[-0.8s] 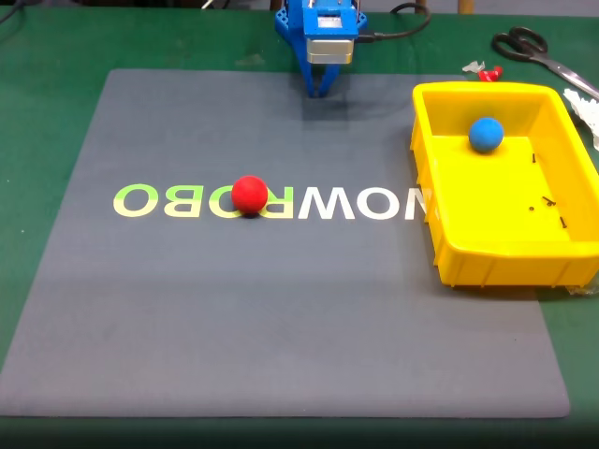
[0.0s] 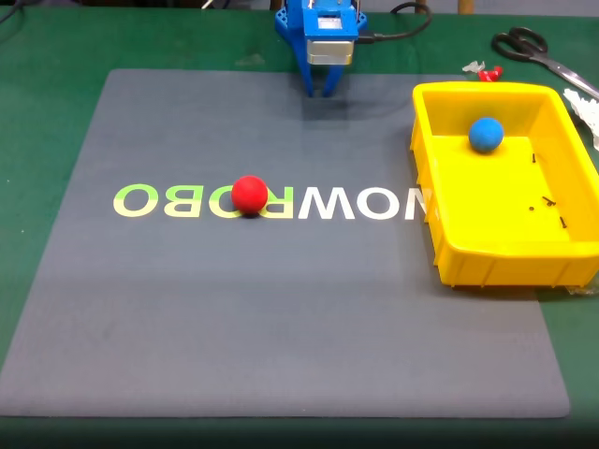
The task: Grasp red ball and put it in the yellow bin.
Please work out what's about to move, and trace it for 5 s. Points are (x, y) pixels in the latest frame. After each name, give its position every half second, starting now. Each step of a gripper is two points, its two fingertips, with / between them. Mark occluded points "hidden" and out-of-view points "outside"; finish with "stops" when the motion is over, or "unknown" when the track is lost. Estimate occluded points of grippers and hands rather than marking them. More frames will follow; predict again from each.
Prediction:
red ball: (250, 195) (250, 195) (250, 195) (250, 195) (250, 195) (250, 195) (249, 195) (242, 200) (250, 151) (372, 67) (507, 23)
blue gripper: (311, 96)/(326, 96) (285, 96)/(318, 99) (259, 96)/(310, 102) (236, 106)/(301, 114) (224, 152)/(287, 161) (221, 176)/(282, 185) (219, 198)/(274, 206) (224, 210)/(257, 215) (230, 165)/(267, 171) (351, 86)/(392, 85) (489, 44)/(530, 35)

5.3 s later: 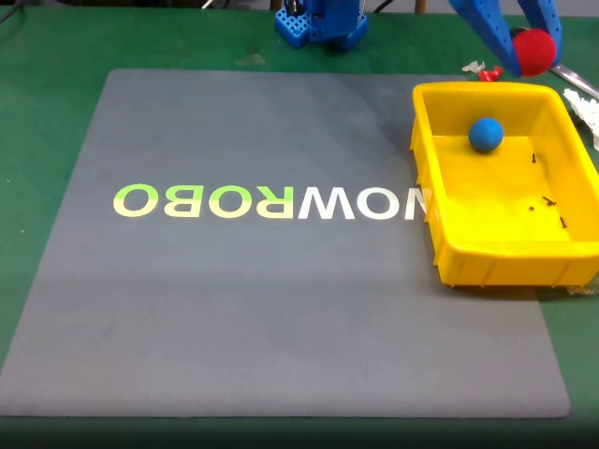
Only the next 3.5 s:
red ball: (532, 51) (533, 96) (534, 141) (535, 185) stops
blue gripper: (518, 76)/(555, 65) (483, 60)/(516, 51) (448, 45)/(478, 38) (414, 29)/(439, 25) (324, 76)/(336, 74) (313, 101)/(322, 101) (312, 97)/(321, 97) (313, 95)/(321, 95)

